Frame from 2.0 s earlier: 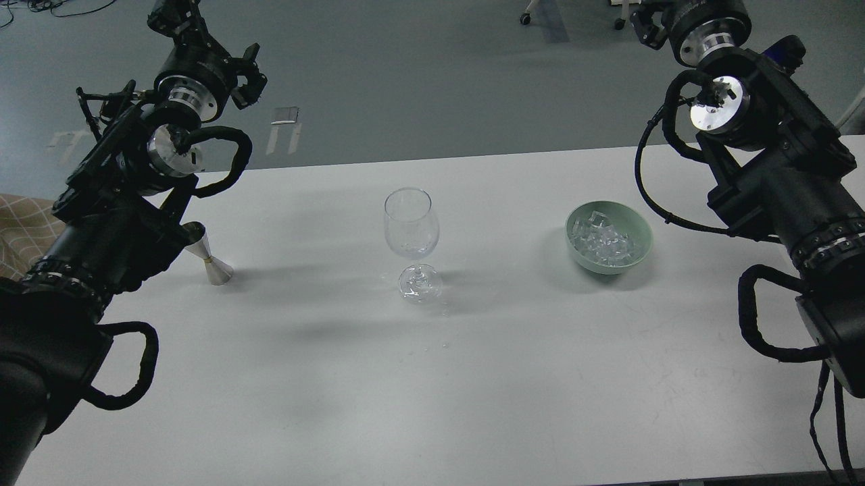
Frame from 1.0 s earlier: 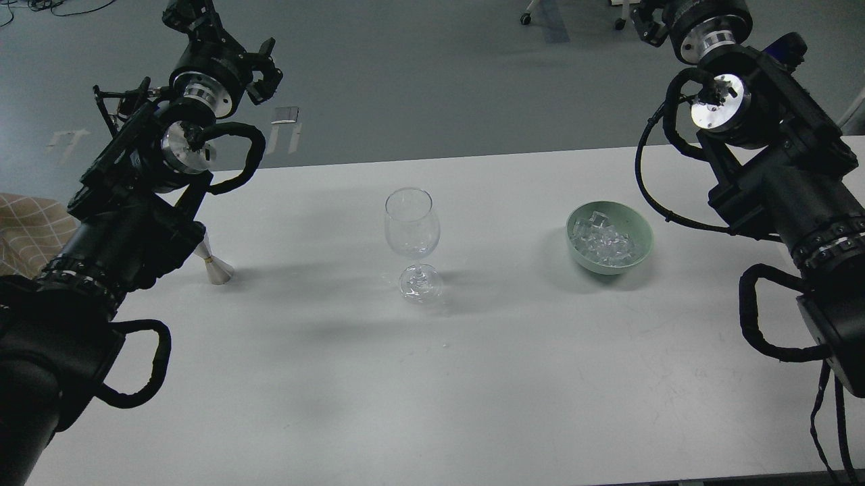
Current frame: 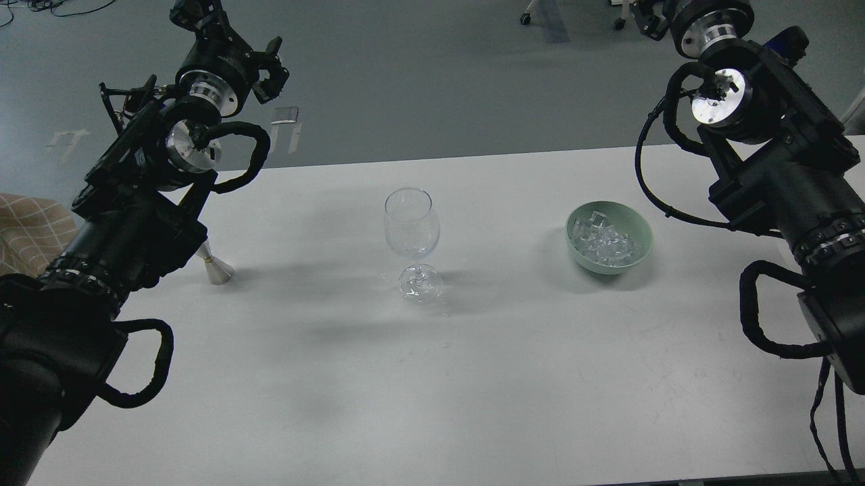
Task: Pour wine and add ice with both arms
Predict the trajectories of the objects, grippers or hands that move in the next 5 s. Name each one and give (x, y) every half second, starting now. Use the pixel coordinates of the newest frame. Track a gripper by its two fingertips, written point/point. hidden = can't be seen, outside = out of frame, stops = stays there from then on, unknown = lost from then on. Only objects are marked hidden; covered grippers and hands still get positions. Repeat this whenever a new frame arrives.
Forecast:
robot's left gripper: outside/(275, 37) outside/(274, 34) (141, 81)/(210, 120) (115, 207)/(185, 228) (142, 269)/(204, 280) (143, 280)/(202, 288) (159, 261)/(216, 269) (167, 254)/(217, 259) (171, 245)/(219, 250) (176, 236)/(215, 240) (183, 234)/(209, 236)

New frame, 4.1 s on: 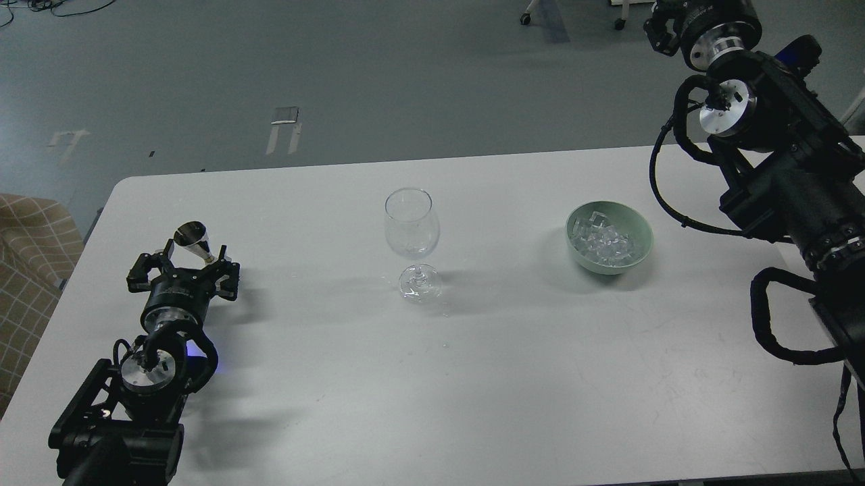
steel jigger: (204, 252) (202, 252) (200, 251) (197, 248) (194, 233) (192, 191) (186, 154) (216, 142) (252, 141) (287, 141) (323, 145)
robot's left gripper: (172, 243)/(220, 248) (175, 236)/(215, 240) (183, 231)/(210, 233) (181, 228)/(207, 230) (184, 210)/(205, 212) (187, 175)/(204, 177) (184, 141)/(200, 143) (194, 117)/(202, 118) (238, 120)/(246, 122) (294, 133)/(301, 136) (335, 134)/(341, 137)

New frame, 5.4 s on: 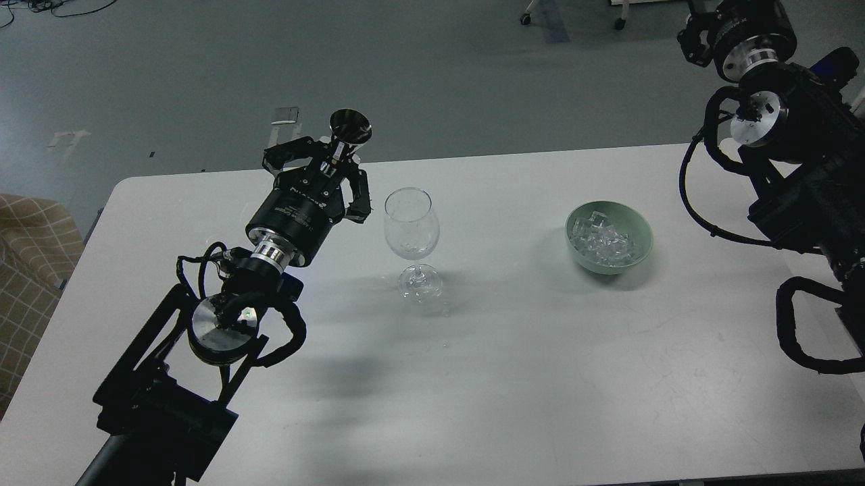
steel jigger: (338, 143) (358, 150) (361, 154) (365, 160) (367, 160) (369, 158) (366, 159) (367, 159) (366, 164) (366, 165) (361, 149)
robot's left gripper: (347, 132)/(352, 136) (365, 140)/(371, 144) (370, 141)/(375, 145) (370, 146)/(374, 151) (372, 147)/(376, 151) (375, 142)/(379, 147) (371, 142)/(375, 146) (370, 138)/(374, 143) (369, 144)/(372, 150) (369, 143)/(372, 149) (362, 127)/(364, 132)

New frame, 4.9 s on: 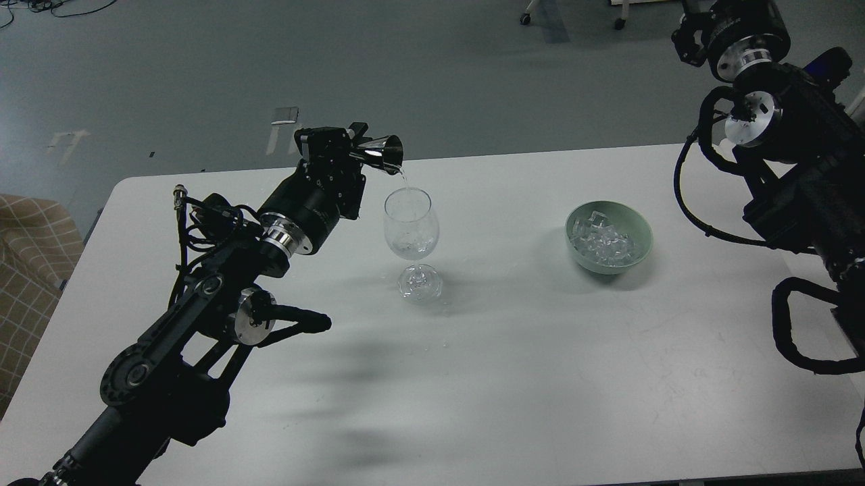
steel jigger: (362, 150) (357, 146) (349, 142) (315, 136) (230, 147) (220, 185) (223, 199) (227, 206) (233, 214) (236, 223) (236, 227)
robot's left gripper: (363, 128)/(365, 133) (360, 120)/(361, 126) (355, 114)/(356, 119) (324, 114)/(326, 120) (229, 121)/(236, 125) (217, 182)/(223, 184) (218, 188)/(235, 192) (210, 179)/(240, 185) (211, 179)/(242, 186) (216, 182)/(248, 189) (215, 180)/(253, 188)
robot's right gripper: outside outside outside outside outside/(692, 1) outside/(684, 15) outside/(689, 27) outside/(699, 28) stops

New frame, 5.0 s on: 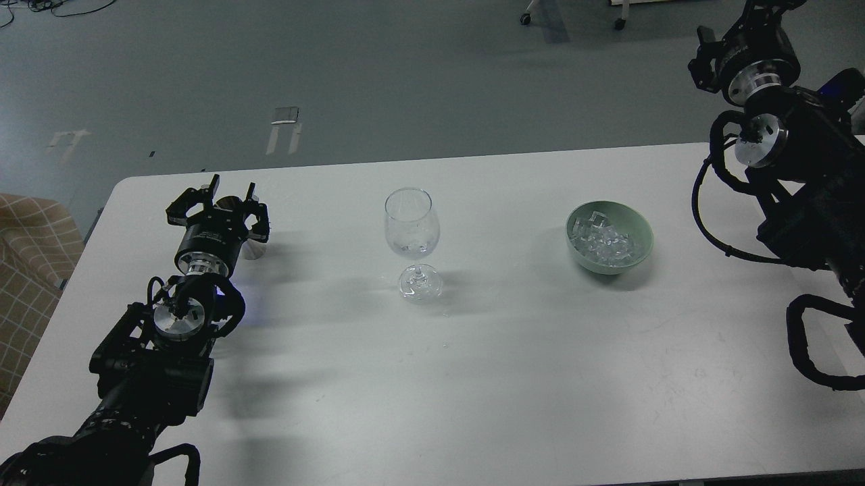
robot's left gripper: (214, 179)/(253, 188) (196, 136)/(250, 147) (145, 40)/(207, 69) (197, 3)/(250, 46) outside/(263, 23) outside/(266, 20) outside/(265, 19) outside/(269, 17) outside/(269, 12) outside/(268, 19) outside/(271, 25)
robot's right gripper: outside/(703, 27) outside/(705, 27) outside/(704, 8) outside outside outside outside outside outside/(612, 17) (586, 10)/(623, 32) (592, 162)/(631, 151)

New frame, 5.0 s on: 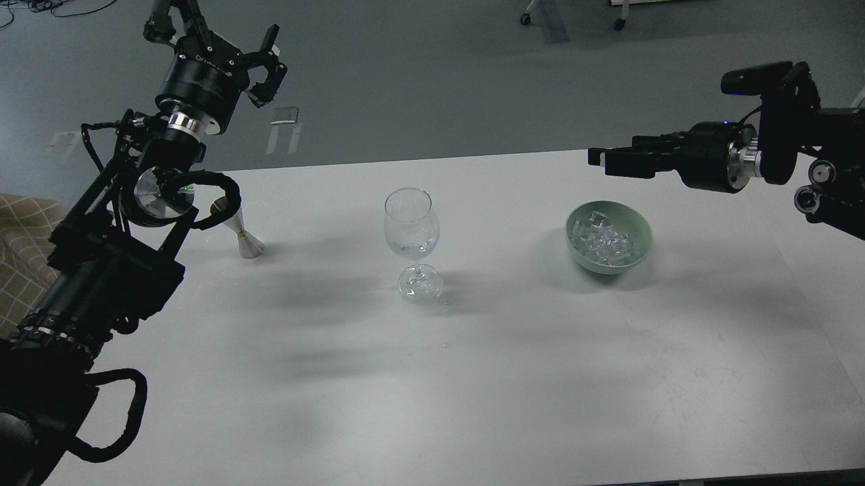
clear ice cube: (604, 236) (604, 236) (604, 236) (604, 236) (604, 236) (604, 236) (603, 231) (604, 232) (613, 195) (534, 156) (445, 155)
robot's left gripper: outside/(271, 25) outside/(274, 35) (212, 1)/(275, 45) (209, 7)/(272, 51) (206, 10)/(269, 53) (206, 11)/(269, 54) (203, 11)/(267, 54) (201, 11)/(264, 54) (202, 10)/(265, 53) (201, 10)/(264, 53) (191, 5)/(256, 48)
robot's right gripper: (592, 158)/(631, 148) (603, 232)/(637, 211) (601, 233)/(630, 216) (599, 237)/(620, 225) (600, 241)/(618, 231) (602, 242)/(618, 233) (603, 236)/(618, 228) (606, 240)/(613, 237) (617, 215)/(619, 214) (543, 159)/(543, 159) (430, 164)/(430, 164)

